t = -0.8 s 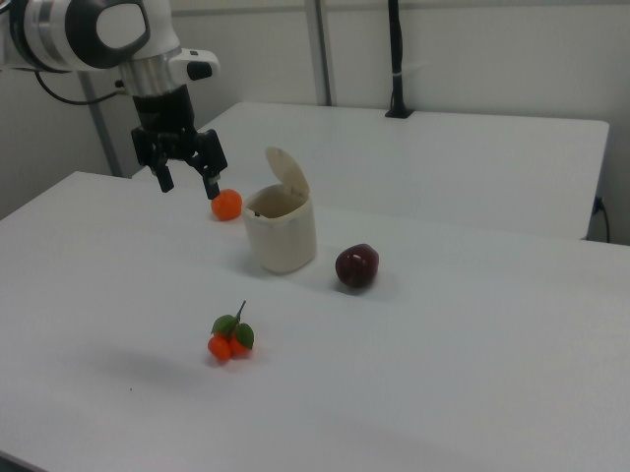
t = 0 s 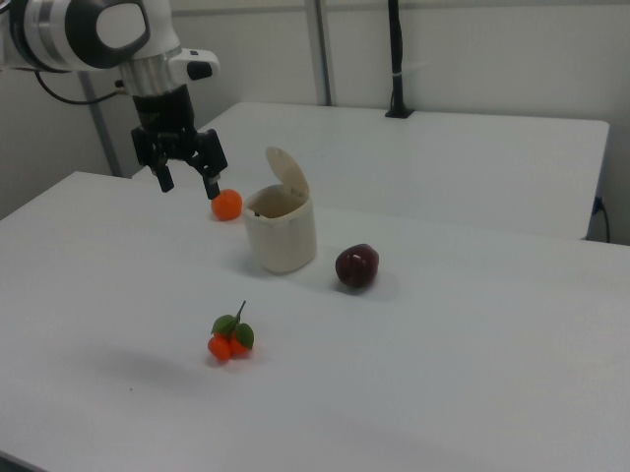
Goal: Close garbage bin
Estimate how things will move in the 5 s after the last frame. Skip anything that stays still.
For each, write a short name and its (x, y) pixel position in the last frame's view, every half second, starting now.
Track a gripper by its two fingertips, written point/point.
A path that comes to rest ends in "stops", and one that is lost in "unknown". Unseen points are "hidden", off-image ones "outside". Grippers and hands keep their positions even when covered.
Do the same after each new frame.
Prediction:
cream garbage bin lid: (287, 172) (287, 172) (287, 172) (287, 172) (287, 172) (287, 172) (287, 172) (285, 179) (281, 191) (280, 198) (280, 199)
gripper: (212, 195)/(170, 189) (206, 199)/(179, 195) (193, 199)/(193, 199) (224, 177)/(224, 177) (266, 151)/(266, 150) (286, 133)/(286, 133) (293, 142)/(293, 142) (286, 158)/(286, 158) (262, 186)/(262, 186) (261, 205)/(261, 205) (262, 207)/(261, 207)

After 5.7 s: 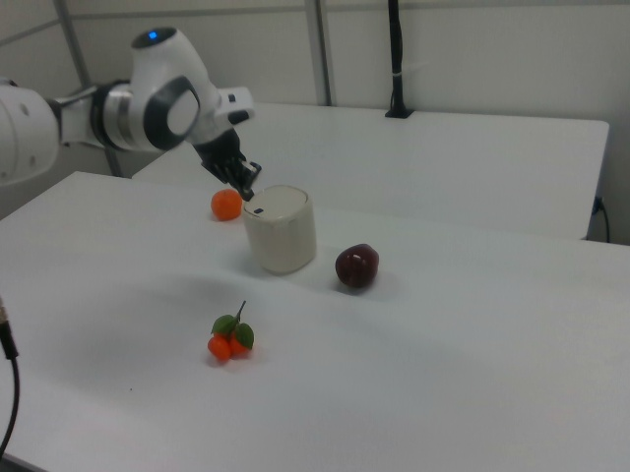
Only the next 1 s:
gripper: (250, 198)/(250, 198) (190, 193)/(190, 193) (191, 194)/(177, 192)

